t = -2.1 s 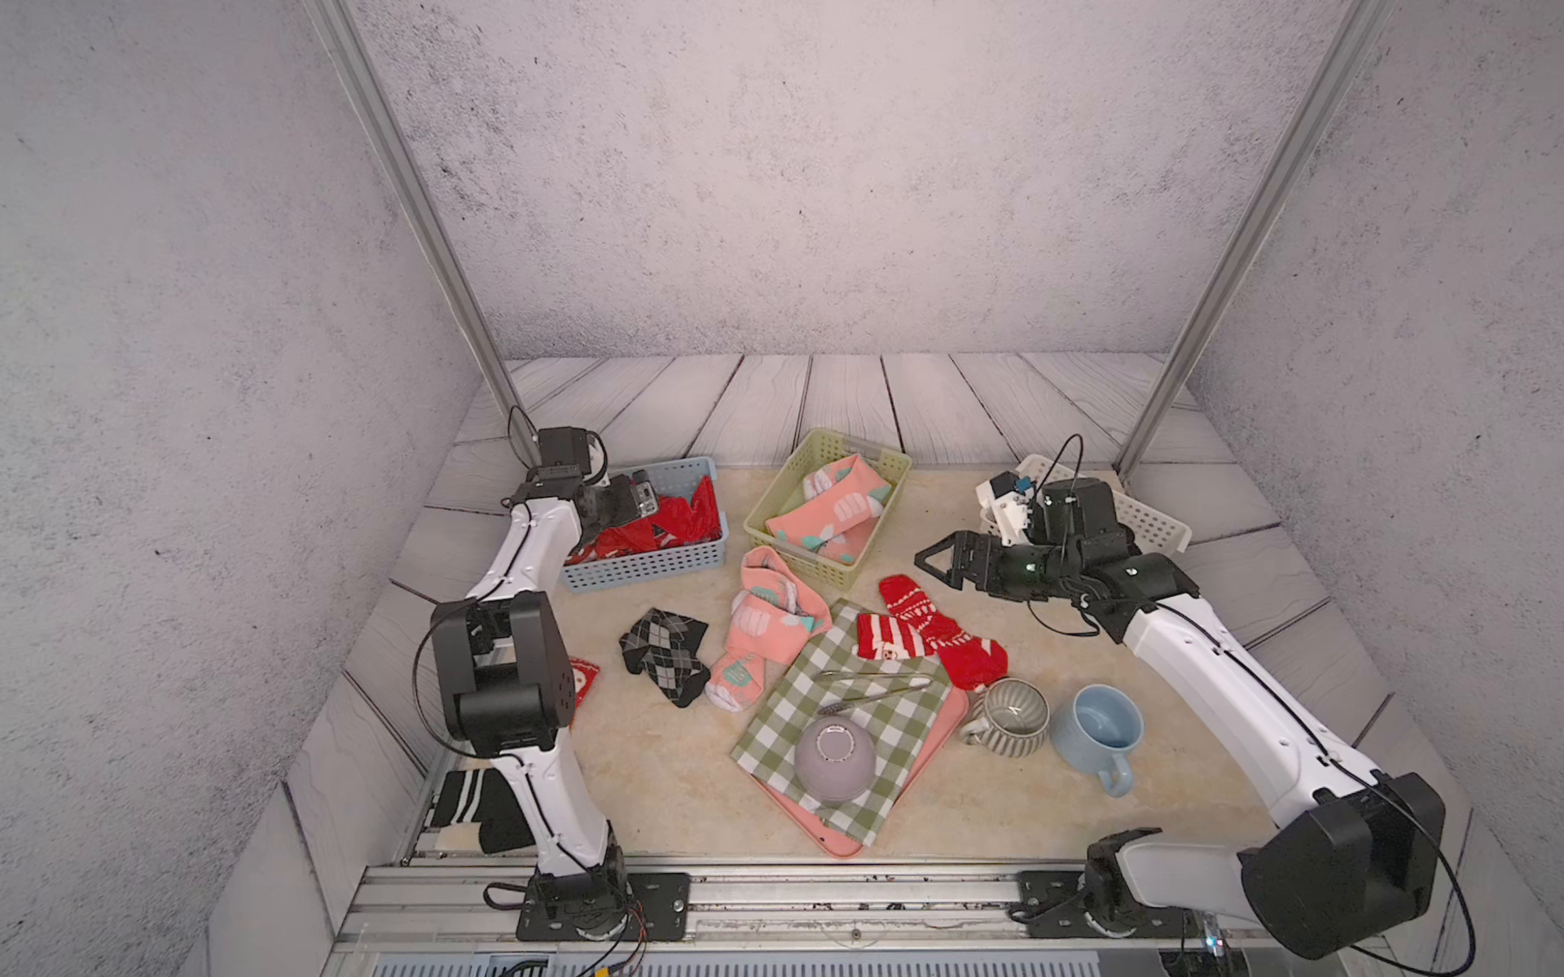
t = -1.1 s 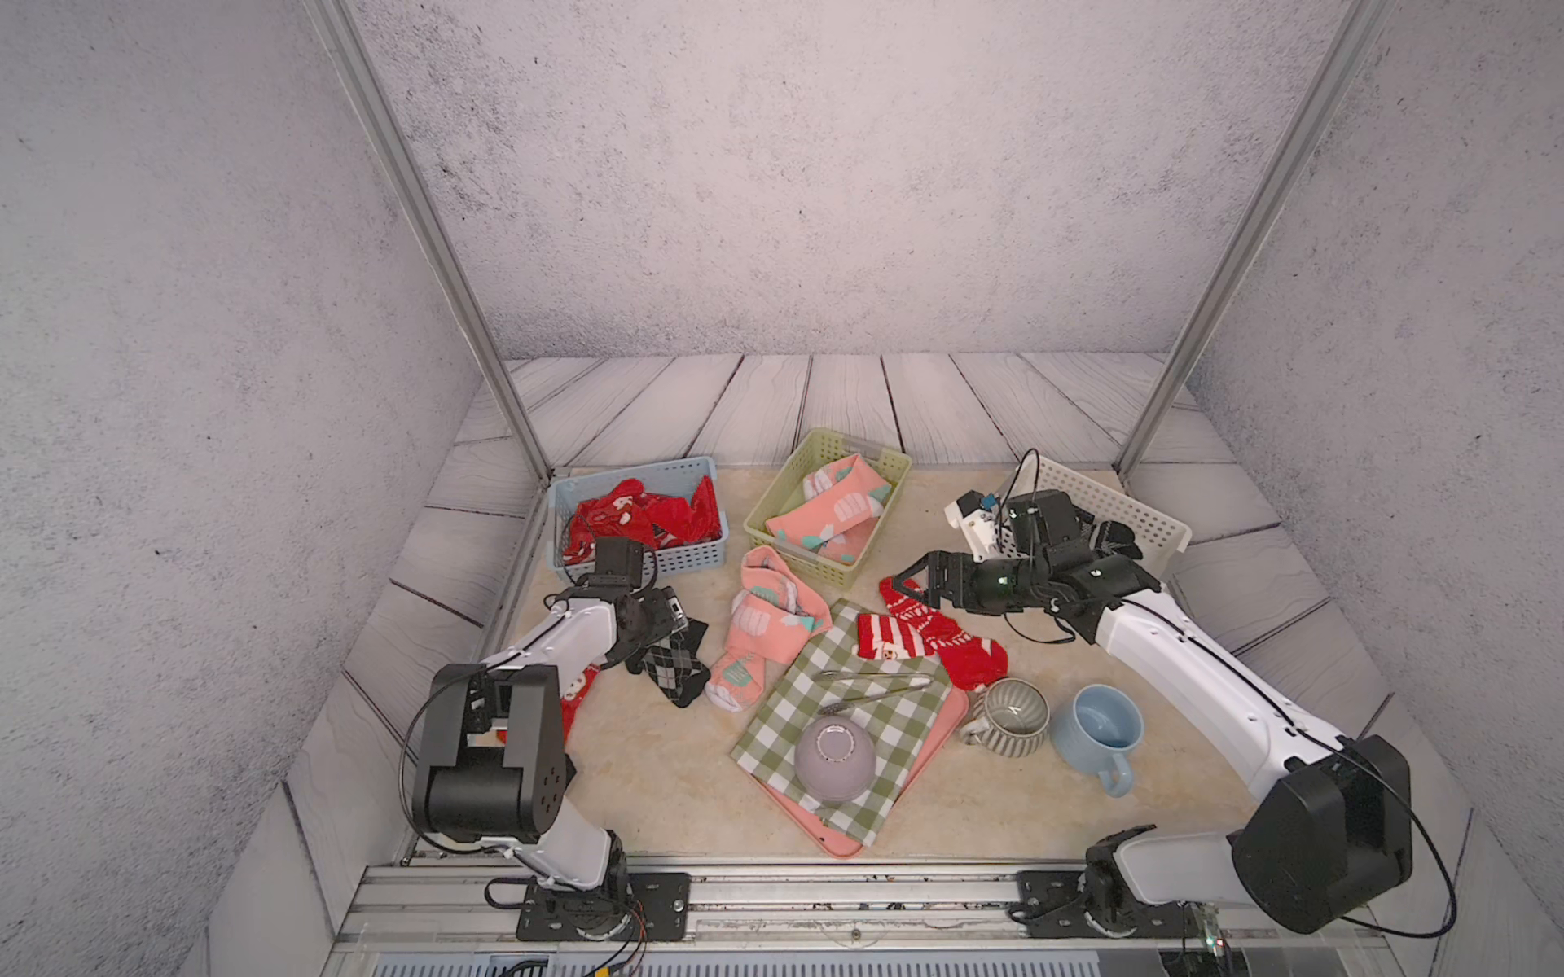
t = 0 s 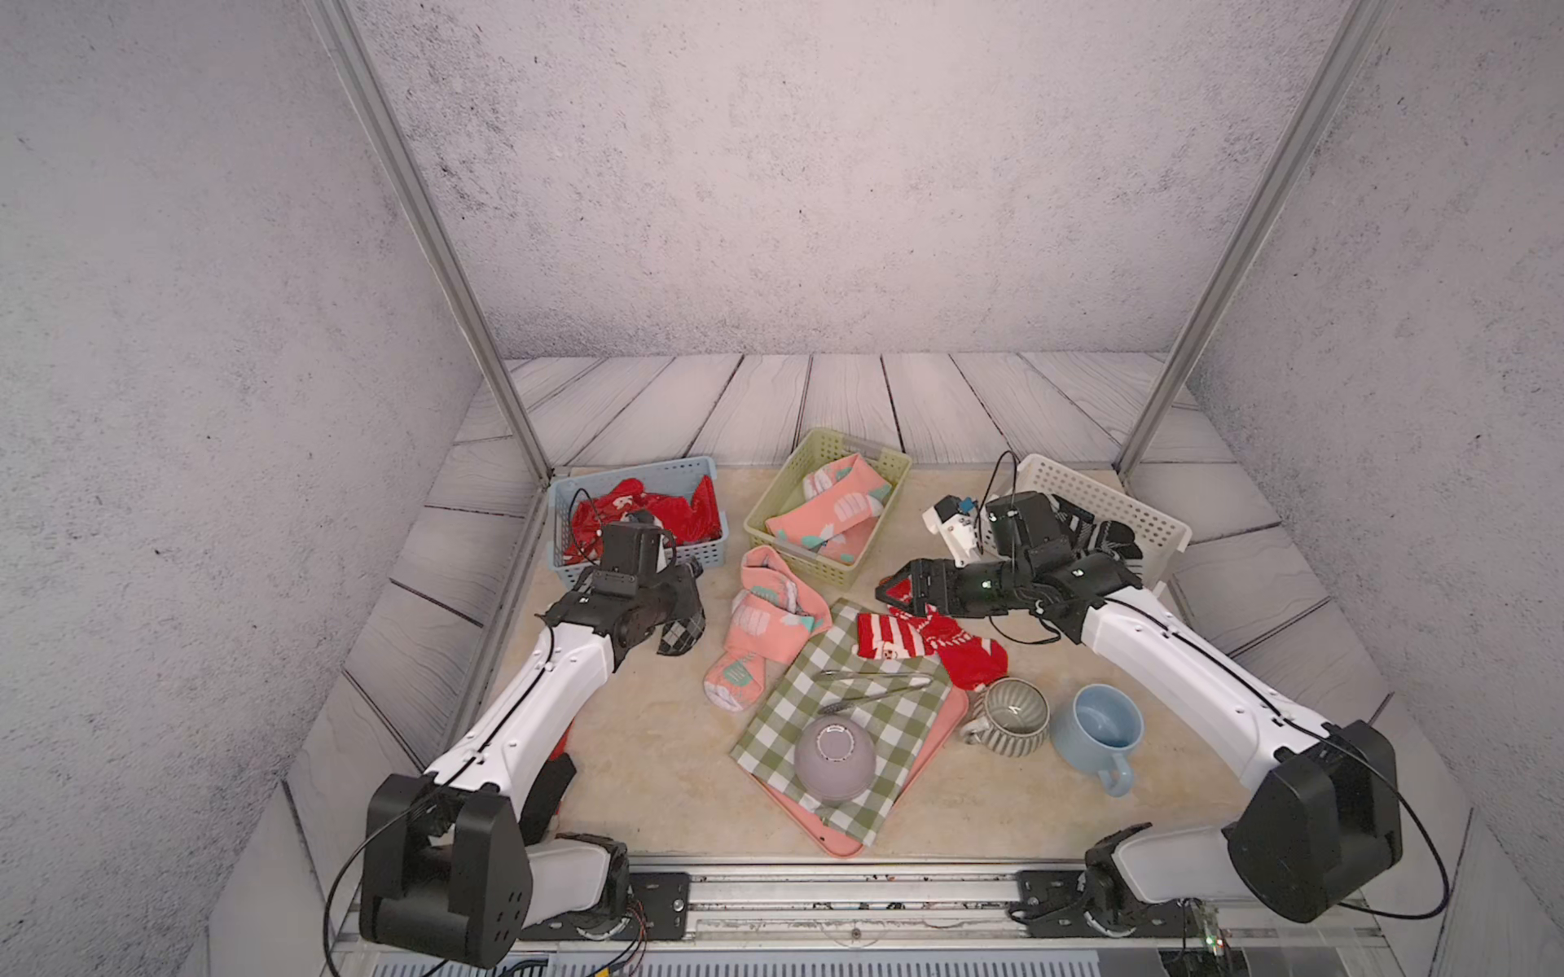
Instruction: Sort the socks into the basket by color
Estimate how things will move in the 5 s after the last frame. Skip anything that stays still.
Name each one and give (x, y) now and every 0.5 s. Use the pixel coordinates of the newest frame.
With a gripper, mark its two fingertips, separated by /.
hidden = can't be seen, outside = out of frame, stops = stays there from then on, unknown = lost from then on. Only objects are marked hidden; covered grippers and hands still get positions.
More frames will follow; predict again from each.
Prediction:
black and gray argyle sock: (679, 611) (744, 612) (808, 613) (827, 611) (833, 608) (935, 554) (1036, 501) (1046, 523) stops
robot's left gripper: (685, 590)/(687, 589) (776, 576)/(778, 577) (820, 578)/(822, 579) (837, 575)/(838, 576) (824, 568)/(856, 590) (772, 554)/(828, 582) (740, 562)/(800, 583) (720, 565)/(781, 574) (675, 587)/(740, 582) (652, 615)/(719, 603) (613, 652)/(682, 625)
robot's right gripper: (877, 595)/(918, 598) (835, 581)/(867, 576) (820, 569)/(848, 564) (823, 562)/(829, 561) (836, 556)/(837, 556) (969, 446)/(971, 447) (1030, 438)/(1033, 439) (1046, 503)/(1049, 504) (1038, 507)/(1065, 515) (1039, 481)/(1093, 499) (988, 482)/(1044, 496)

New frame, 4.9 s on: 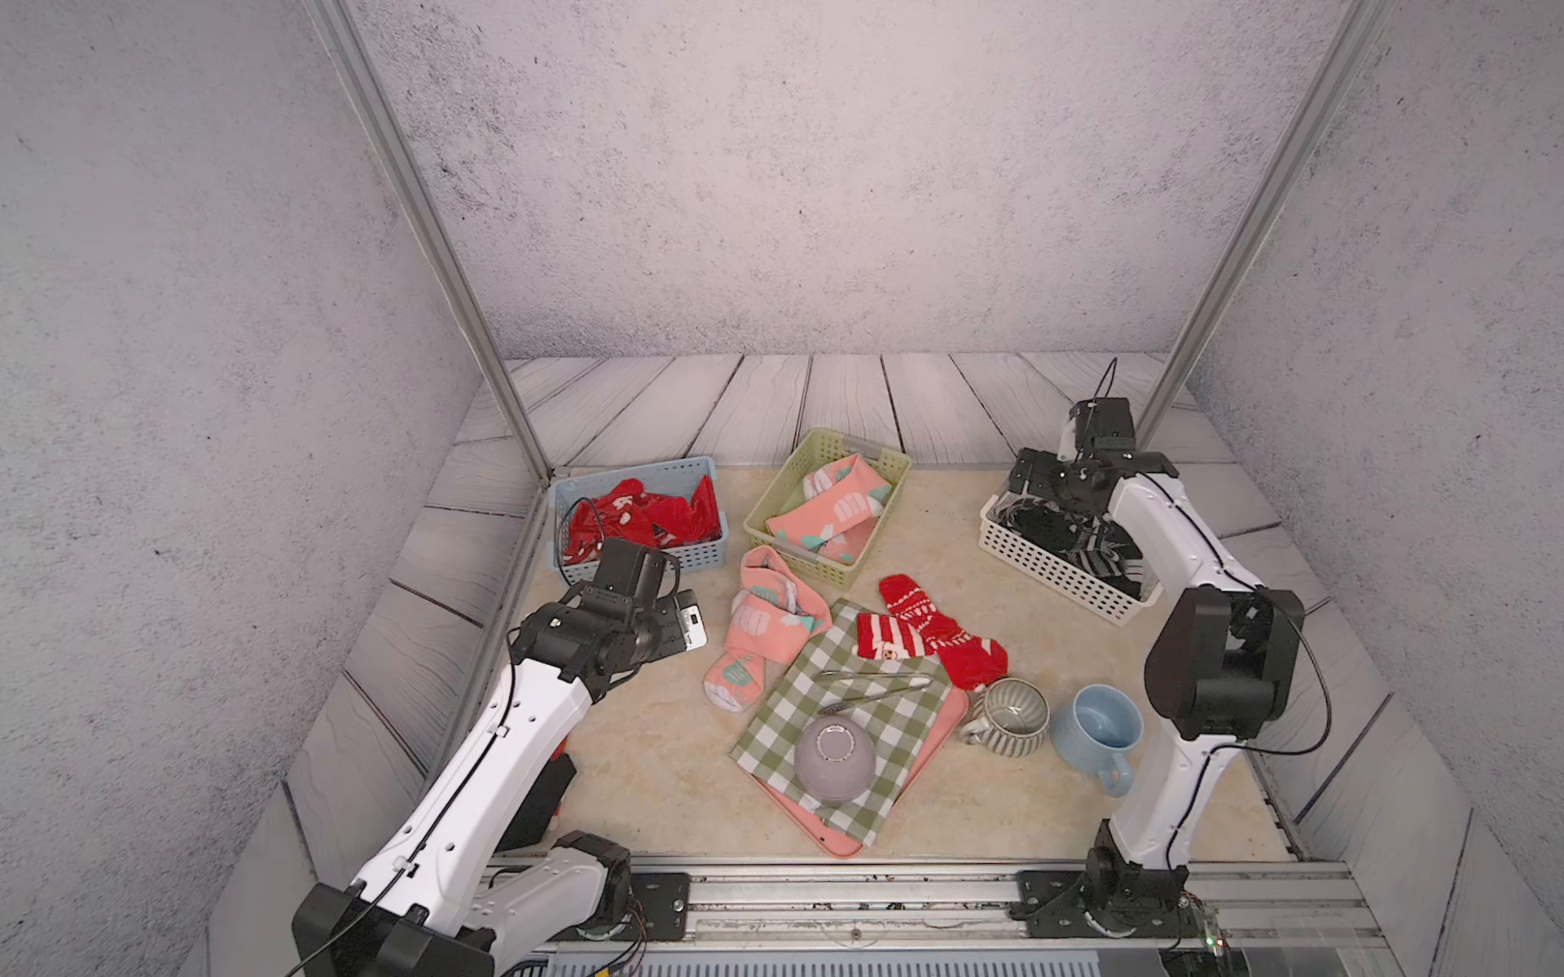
red sock with bear face: hidden (560, 706) (560, 706) (560, 706) (562, 702) (580, 665) (600, 600) (616, 525) (636, 502) (656, 517) (660, 520)
robot's left gripper: (622, 644)/(691, 621) (565, 694)/(629, 653) (528, 700)/(578, 656) (533, 720)/(571, 682) (558, 696)/(560, 695) (580, 658)/(582, 657) (595, 627)/(597, 625) (601, 535)/(603, 534) (638, 501)/(640, 500) (657, 533)/(672, 530) (635, 509)/(670, 501)
robot's right gripper: (1009, 476)/(1065, 492) (920, 507)/(976, 510) (893, 536)/(949, 533) (893, 540)/(949, 537) (893, 540)/(949, 537) (887, 542)/(942, 539) (876, 549)/(931, 544) (866, 562)/(920, 554) (860, 577)/(915, 566) (859, 579)/(913, 568) (840, 593)/(893, 576)

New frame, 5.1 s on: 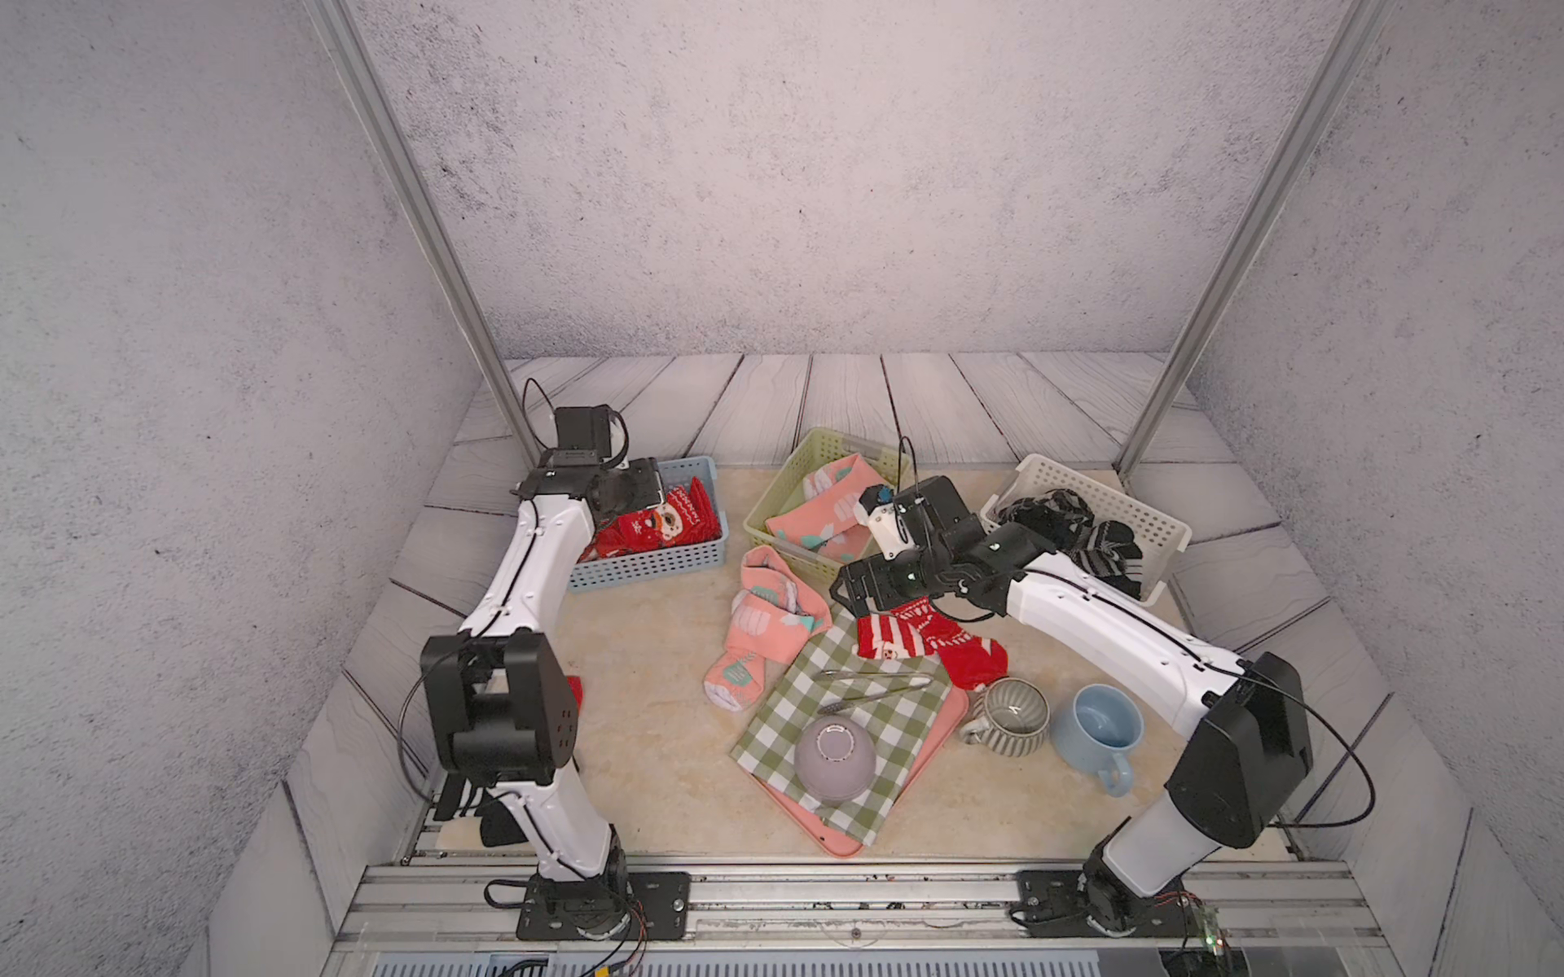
robot's left gripper: (626, 493)/(663, 484) (623, 508)/(666, 502) (631, 599)/(672, 598) (638, 637)/(677, 637) (639, 639)/(676, 638) (625, 647)/(662, 645) (552, 678)/(601, 660) (532, 681)/(582, 656) (522, 730)/(555, 690) (527, 803)/(542, 762) (528, 806)/(539, 774)
robot's right gripper: (831, 595)/(883, 575) (718, 685)/(756, 641) (607, 791)/(628, 726) (553, 815)/(567, 745) (544, 822)/(553, 758) (573, 813)/(575, 797) (611, 773)/(627, 730) (680, 669)/(720, 635) (729, 621)/(775, 588) (783, 602)/(831, 578) (800, 587)/(847, 567)

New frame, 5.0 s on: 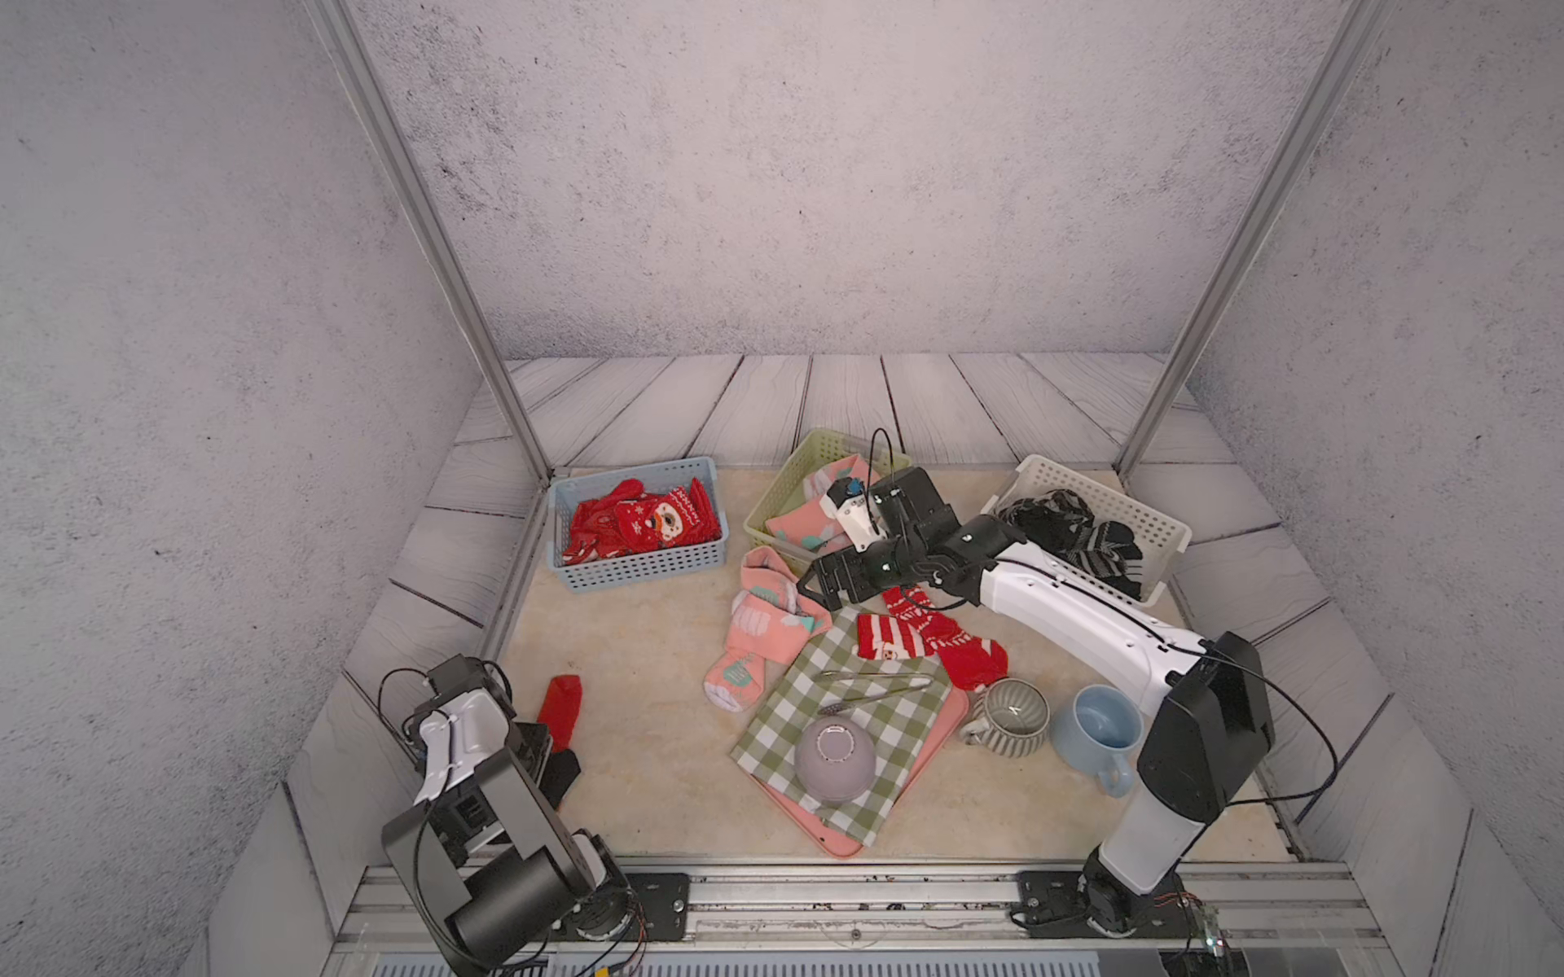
black sock with white stripes: (508, 794) (555, 745) (626, 681) (638, 680) (636, 679) (633, 663) (649, 632) (702, 617) (756, 602) (835, 562) (930, 505)
red Christmas sock: (550, 733) (586, 699) (670, 657) stops
robot's left gripper: (528, 806)/(539, 774) (565, 752)/(572, 742) (630, 685)/(634, 683) (635, 673)/(657, 659) (623, 681)/(644, 666) (625, 653)/(628, 651) (644, 620)/(646, 619) (723, 591)/(726, 590) (759, 581)/(762, 580) (739, 572)/(774, 566) (734, 568)/(775, 565)
robot's right gripper: (800, 587)/(847, 567) (810, 577)/(858, 559) (818, 588)/(866, 569) (820, 592)/(868, 574) (820, 595)/(868, 577) (818, 598)/(865, 580) (802, 607)/(841, 590) (750, 621)/(779, 608) (755, 609)/(757, 608) (813, 581)/(816, 580) (949, 475)/(952, 475)

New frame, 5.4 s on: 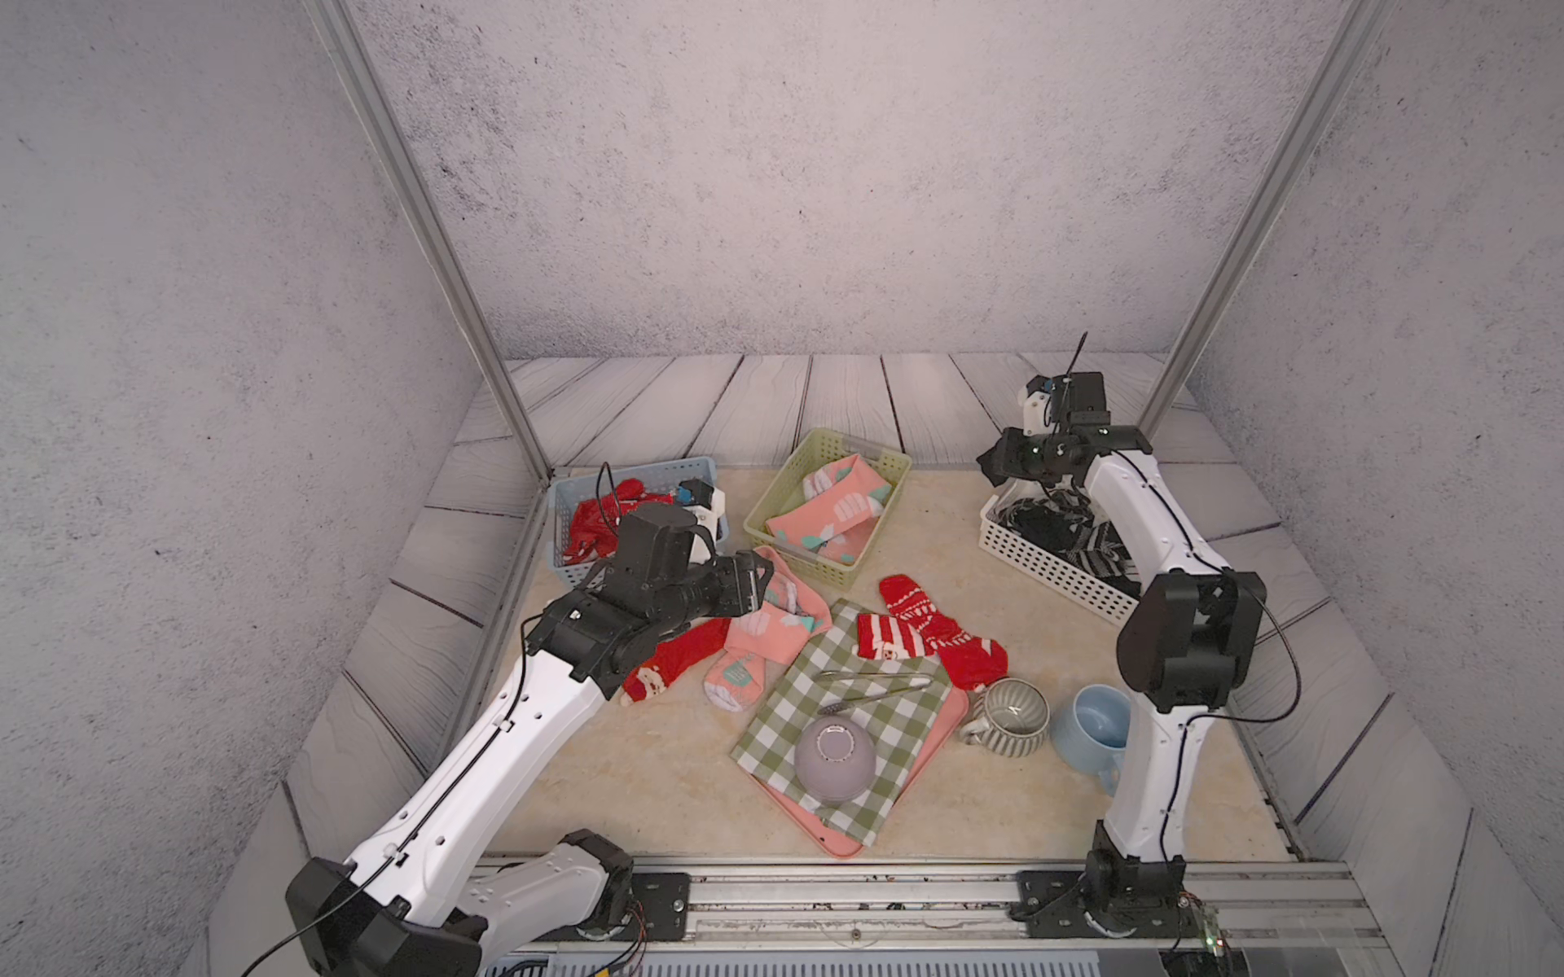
black sock with white stripes: (1007, 459) (1050, 496) (1074, 517) stops
red Christmas sock: (675, 657) (675, 657) (675, 657) (675, 657) (675, 657) (675, 657) (675, 657) (675, 656) (680, 652) (682, 612) (674, 524)
robot's left gripper: (731, 569)/(772, 568) (740, 571)/(780, 571) (739, 571)/(779, 570) (735, 568)/(775, 567) (705, 602)/(749, 592) (669, 637)/(709, 618) (669, 663)/(708, 647) (679, 662)/(689, 658) (675, 645)/(678, 644) (665, 614)/(668, 613) (668, 503)/(671, 502)
robot's right gripper: (992, 457)/(995, 458) (1057, 521)/(1060, 522) (1060, 533)/(1072, 539) (1059, 508)/(1099, 527) (1028, 496)/(1083, 517) (911, 547)/(967, 552) (909, 572)/(965, 574) (905, 572)/(960, 574) (900, 576)/(954, 578) (890, 582)/(942, 581) (877, 590)/(929, 586)

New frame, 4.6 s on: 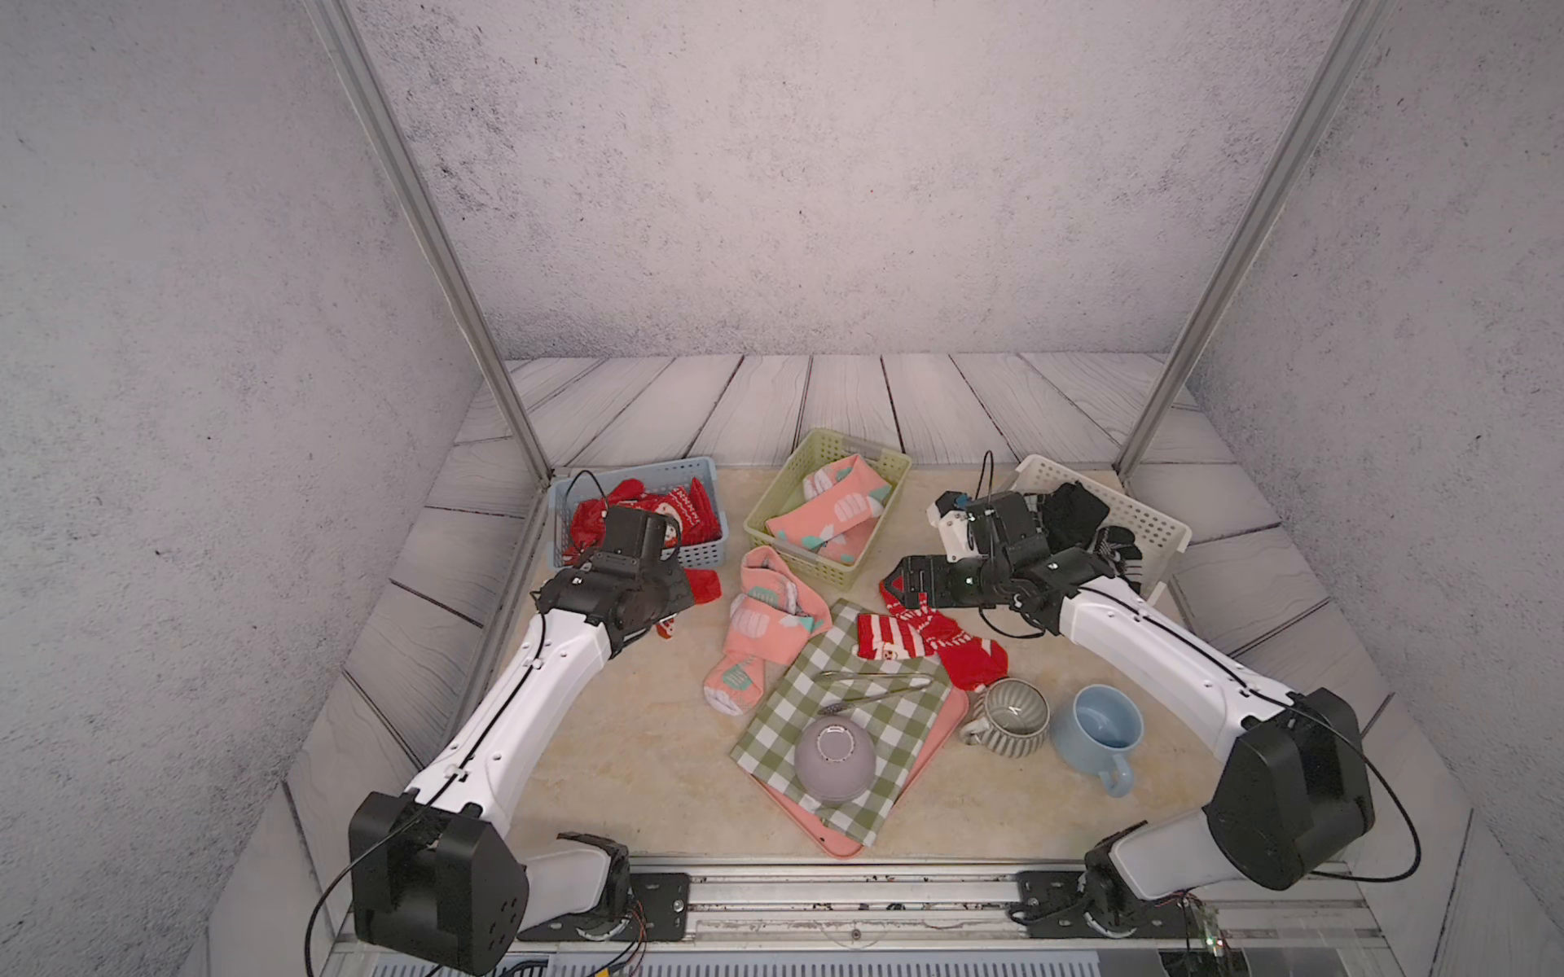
red Christmas sock: (682, 598) (672, 506) (660, 520) (656, 525) stops
robot's left gripper: (664, 595)/(667, 594) (662, 494)/(665, 493) (646, 526)/(649, 526) (639, 551)/(656, 546) (638, 560)/(664, 553) (635, 557)/(670, 548) (626, 555)/(676, 540) (616, 511)/(670, 495) (686, 564)/(739, 555) (725, 645)/(780, 637) (739, 632)/(783, 626)
robot's right gripper: (885, 584)/(938, 583) (880, 589)/(932, 585) (890, 600)/(943, 595) (887, 610)/(941, 603) (890, 607)/(944, 600) (891, 608)/(945, 600) (893, 604)/(948, 597) (902, 604)/(961, 597) (903, 616)/(963, 609) (890, 610)/(948, 603) (879, 613)/(934, 605)

